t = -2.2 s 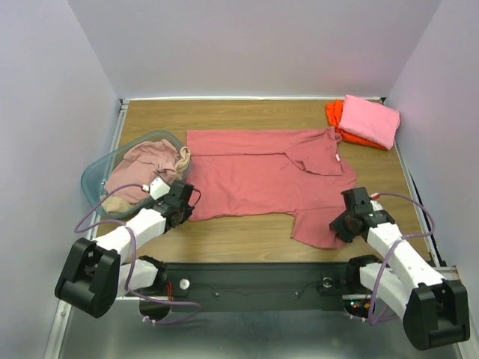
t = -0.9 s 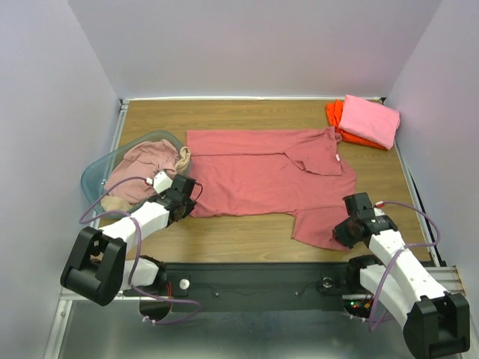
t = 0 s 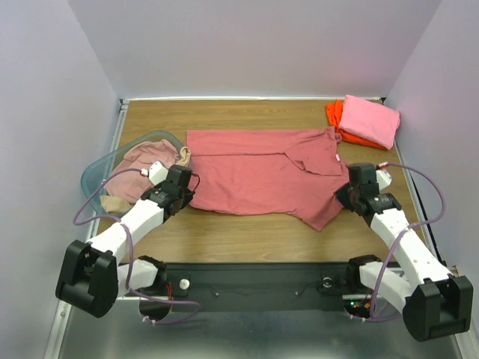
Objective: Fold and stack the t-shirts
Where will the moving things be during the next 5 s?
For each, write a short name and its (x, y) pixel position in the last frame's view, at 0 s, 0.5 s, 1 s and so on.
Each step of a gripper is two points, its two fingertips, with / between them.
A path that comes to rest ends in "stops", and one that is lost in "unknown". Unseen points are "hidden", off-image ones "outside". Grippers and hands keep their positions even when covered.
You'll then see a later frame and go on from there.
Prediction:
dusty red t-shirt: (270, 174) (269, 162) (267, 159) (265, 156) stops
translucent teal plastic basket: (136, 174) (134, 174) (132, 173) (130, 172) stops
crumpled pale pink and beige clothes: (144, 173) (141, 171) (139, 170) (136, 168) stops
robot's left gripper: (187, 195)/(187, 195) (184, 183)/(184, 183) (183, 169)/(183, 169) (184, 155)/(184, 155) (176, 157)/(190, 141) (199, 151)/(216, 137) (202, 171)/(219, 159) (196, 173)/(212, 160) stops
robot's right gripper: (338, 193)/(338, 193) (338, 155)/(338, 155) (333, 135)/(333, 135) (334, 134)/(334, 134) (317, 121)/(335, 135) (308, 142)/(327, 155) (303, 148)/(321, 160) (290, 125)/(307, 137) (295, 126)/(315, 134) (300, 146)/(321, 154) (290, 132)/(309, 140)

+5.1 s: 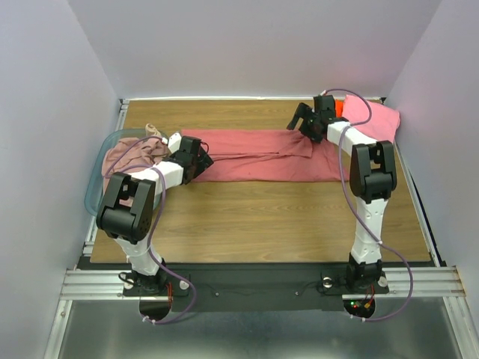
robot's left gripper: (192, 175)/(208, 163) (191, 178)/(207, 165) (190, 179)/(207, 166) (189, 179)/(206, 166) (188, 181)/(205, 168) (188, 182)/(205, 169) (188, 183)/(205, 170) (187, 184)/(205, 171) (186, 183)/(204, 170) (185, 184)/(202, 172) (189, 160)/(208, 149)
robot's right gripper: (287, 126)/(305, 136) (285, 117)/(300, 132) (290, 134)/(307, 147) (278, 139)/(296, 149) (271, 121)/(289, 130) (282, 120)/(304, 126) (281, 148)/(302, 154) (265, 118)/(284, 124) (285, 135)/(306, 140) (297, 109)/(316, 116) (298, 128)/(319, 135)

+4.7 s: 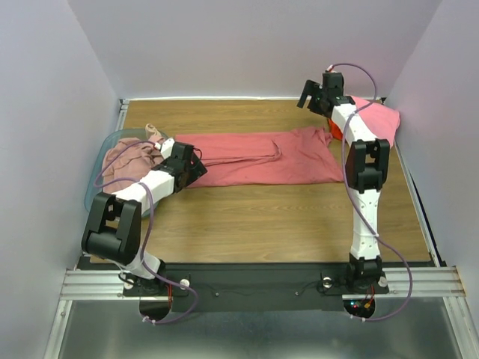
dusty red t-shirt: (259, 159) (259, 159) (257, 162) (253, 172) (250, 181) (248, 185) (248, 185) (253, 183) (257, 182) stops
robot's left gripper: (185, 183)/(202, 170) (194, 153)/(213, 143) (204, 177)/(222, 168) (261, 234)/(280, 229) (274, 221)/(295, 218) (205, 247)/(227, 236) (198, 251)/(220, 237) (206, 246)/(227, 233) (215, 250)/(238, 240) (224, 252)/(237, 247) (235, 251)/(235, 251)
robot's right gripper: (297, 104)/(316, 111) (299, 145)/(320, 153) (294, 154)/(314, 162) (260, 121)/(277, 123) (258, 116)/(275, 118) (264, 205)/(287, 206) (256, 235)/(279, 233) (251, 225)/(275, 226) (268, 216)/(291, 220) (271, 217)/(292, 220) (284, 242)/(308, 245)

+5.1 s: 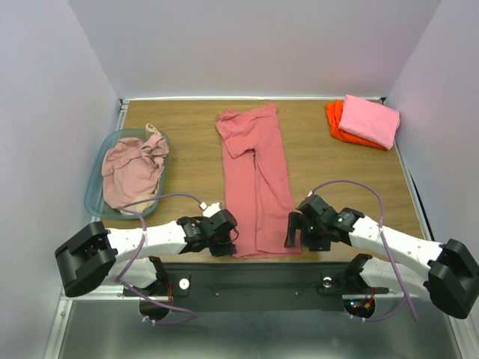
dusty red t-shirt: (257, 182) (257, 182) (256, 172) (255, 161) (254, 155) (254, 153) (254, 153) (254, 153) (256, 154) (260, 164) (262, 182)
robot's left gripper: (235, 251)/(235, 251) (237, 251)/(237, 251) (245, 224)/(245, 224) (239, 188)/(239, 188) (231, 169)/(231, 169) (225, 165)/(234, 161) (217, 174)/(237, 166) (221, 198)/(238, 189) (236, 196)/(239, 195) (243, 216)/(243, 216) (249, 223)/(249, 223)
robot's right gripper: (285, 245)/(309, 249) (293, 250)/(295, 250) (288, 225)/(290, 225) (279, 183)/(280, 184) (274, 159)/(276, 159) (273, 156)/(277, 157) (276, 171)/(296, 176) (282, 184)/(297, 191) (290, 193)/(291, 194) (295, 200)/(296, 201) (306, 200)/(308, 201)

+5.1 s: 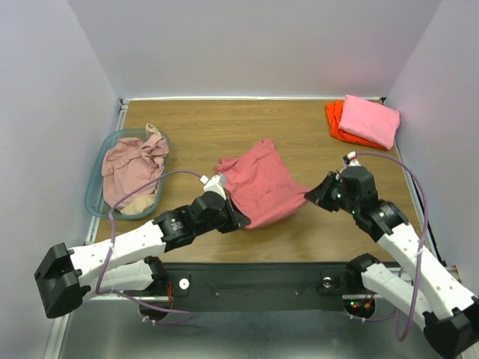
dusty red t-shirt: (262, 185) (260, 176) (257, 169) (257, 166) (257, 166) (257, 166) (257, 166) (256, 166) (255, 164) (295, 146) (321, 122)
robot's left gripper: (248, 219)/(248, 219) (232, 182)/(232, 182) (225, 162)/(225, 162) (216, 158)/(232, 149) (226, 155)/(242, 148) (220, 161)/(236, 152) (215, 161)/(231, 153) (203, 167)/(220, 158) (190, 189)/(206, 179) (182, 193)/(199, 182) (179, 197)/(196, 185)
robot's right gripper: (307, 194)/(308, 194) (292, 155)/(293, 156) (281, 139)/(283, 140) (274, 132)/(292, 140) (271, 138)/(293, 144) (273, 147)/(294, 151) (277, 155)/(298, 154) (274, 158)/(289, 157) (271, 160)/(272, 159) (316, 136)/(316, 136) (340, 102)/(340, 102)

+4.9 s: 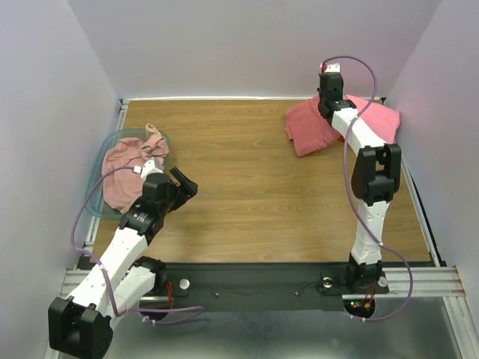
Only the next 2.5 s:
dusty red t-shirt: (316, 125) (352, 105) (365, 103) (365, 115) (366, 119) (367, 120)
robot's left gripper: (179, 196)/(196, 184) (178, 198)/(196, 186) (178, 196)/(196, 184) (180, 196)/(197, 184) (182, 192)/(199, 181) (202, 198)/(219, 188)
robot's right gripper: (338, 104)/(338, 104) (374, 81)/(374, 81) (385, 78)/(386, 78) (395, 100)/(404, 102) (379, 108)/(402, 117) (336, 157)/(357, 169)

